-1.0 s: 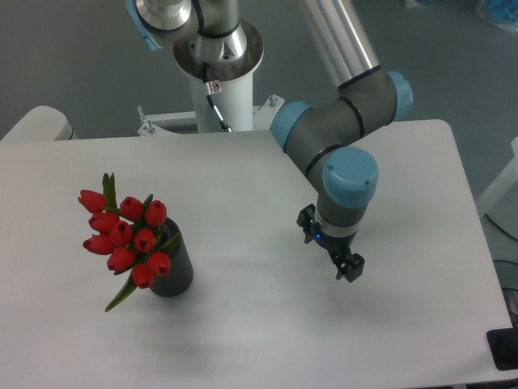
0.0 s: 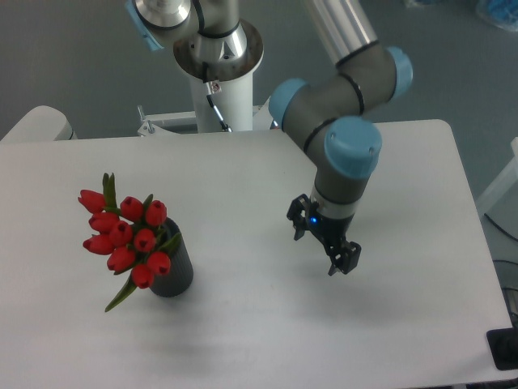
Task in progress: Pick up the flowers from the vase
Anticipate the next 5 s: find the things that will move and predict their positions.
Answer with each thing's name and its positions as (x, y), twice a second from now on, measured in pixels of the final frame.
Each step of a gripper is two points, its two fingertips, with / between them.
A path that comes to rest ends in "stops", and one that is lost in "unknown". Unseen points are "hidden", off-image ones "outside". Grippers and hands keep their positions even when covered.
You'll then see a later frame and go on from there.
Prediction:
red tulip bouquet: (138, 242) (138, 242) (138, 242) (138, 242) (138, 242) (135, 240) (130, 236) (134, 233) (147, 227) (169, 220) (195, 211)
gripper: (333, 270)/(301, 237) (273, 258)/(239, 225) (220, 241)/(188, 205) (178, 251)/(150, 210) (165, 257)/(139, 215) (150, 258)/(125, 214) (133, 244)/(126, 233) (135, 242)/(126, 230) (140, 239)/(130, 226) (158, 232)/(147, 219) (174, 226)/(161, 213)

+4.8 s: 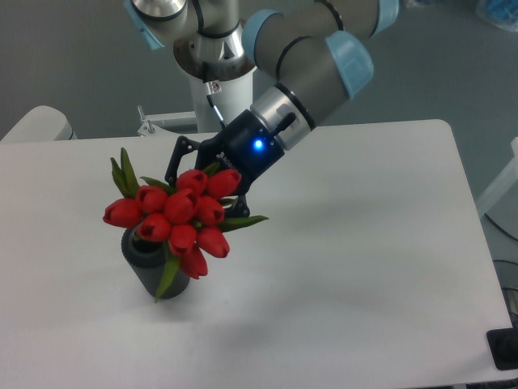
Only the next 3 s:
red tulip bouquet: (183, 216) (211, 206) (284, 243) (326, 270) (327, 283) (323, 289) (321, 286)
gripper: (168, 229)/(156, 216) (186, 222)/(173, 209) (279, 256)/(264, 247) (327, 281)/(315, 275) (323, 283)/(315, 280) (324, 284)/(318, 281) (328, 282)/(323, 278)

